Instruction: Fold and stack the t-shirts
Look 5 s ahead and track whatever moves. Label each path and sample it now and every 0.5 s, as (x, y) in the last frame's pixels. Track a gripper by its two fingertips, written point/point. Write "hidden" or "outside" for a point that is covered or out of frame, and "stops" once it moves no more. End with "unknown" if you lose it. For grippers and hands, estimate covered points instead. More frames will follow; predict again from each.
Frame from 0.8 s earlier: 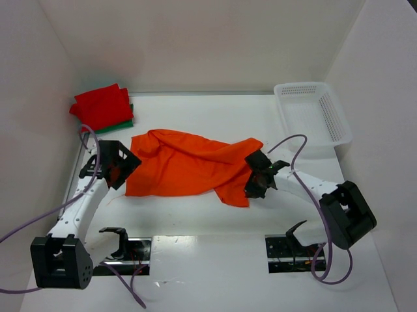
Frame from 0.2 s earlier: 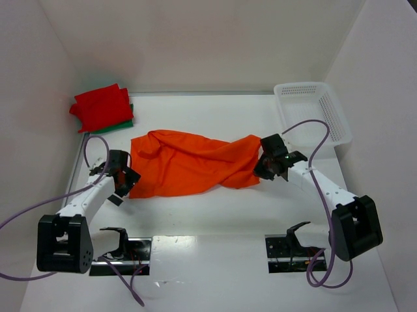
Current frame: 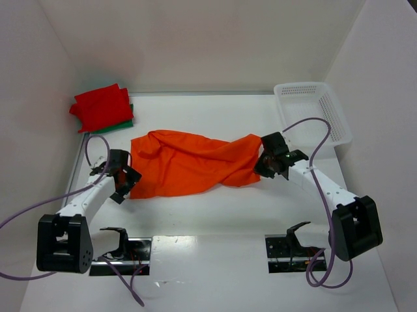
orange t-shirt: (191, 162) (191, 162) (191, 162) (192, 155) (202, 130) (206, 124) (198, 156) (193, 180) (195, 169) (193, 159) (191, 155)
left gripper: (121, 204)/(142, 175) (124, 207)/(144, 181) (128, 206)/(141, 190) (131, 173)/(134, 169) (115, 123)/(116, 119) (67, 107)/(69, 105) (76, 113)/(77, 111) (118, 126)/(118, 122) (134, 129)/(135, 126) (133, 113)/(135, 111) (131, 112)/(133, 109)
right gripper: (256, 174)/(254, 170) (256, 173)/(254, 169) (256, 172)/(254, 168) (259, 155)/(257, 151) (276, 100)/(275, 95) (328, 88)/(328, 84) (317, 101)/(316, 97) (272, 117)/(270, 113) (257, 127)/(256, 123) (251, 110)/(250, 107) (247, 110)/(246, 107)

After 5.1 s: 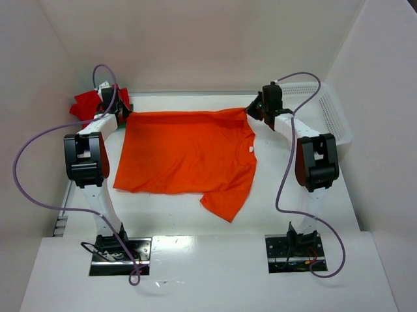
orange t-shirt: (190, 155) (190, 162) (191, 166) stops
left gripper: (130, 114)/(132, 111) (125, 122)/(127, 119) (125, 132)/(127, 130) (126, 136)/(128, 134) (124, 135)/(129, 131) (122, 132)/(129, 127) (128, 137)/(134, 133) (128, 136)/(135, 132) (129, 136)/(136, 131) (137, 136)/(141, 133) (141, 136)/(144, 133)
right gripper: (246, 112)/(244, 110) (246, 132)/(244, 129) (247, 149)/(246, 147) (248, 154)/(246, 152) (251, 142)/(246, 136) (251, 145)/(244, 138) (250, 142)/(247, 138) (253, 143)/(249, 137) (256, 142)/(250, 136) (252, 139)/(249, 135) (250, 137)/(248, 134)

